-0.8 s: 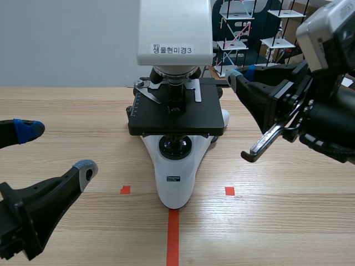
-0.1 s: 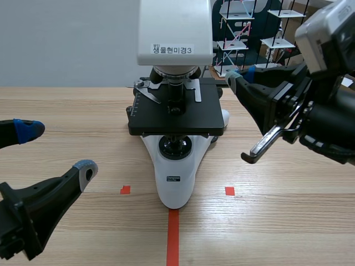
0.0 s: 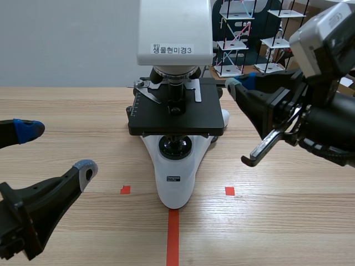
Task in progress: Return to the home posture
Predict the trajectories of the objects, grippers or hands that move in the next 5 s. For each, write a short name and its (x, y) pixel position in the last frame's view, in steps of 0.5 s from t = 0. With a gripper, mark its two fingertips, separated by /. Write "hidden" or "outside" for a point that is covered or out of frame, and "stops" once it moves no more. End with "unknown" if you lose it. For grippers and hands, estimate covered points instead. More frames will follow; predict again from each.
right gripper: (228, 81)/(233, 80) (270, 139)/(313, 114) (300, 157)/(348, 123) (305, 166)/(354, 128) (305, 166)/(354, 128) (303, 172)/(354, 130) stops

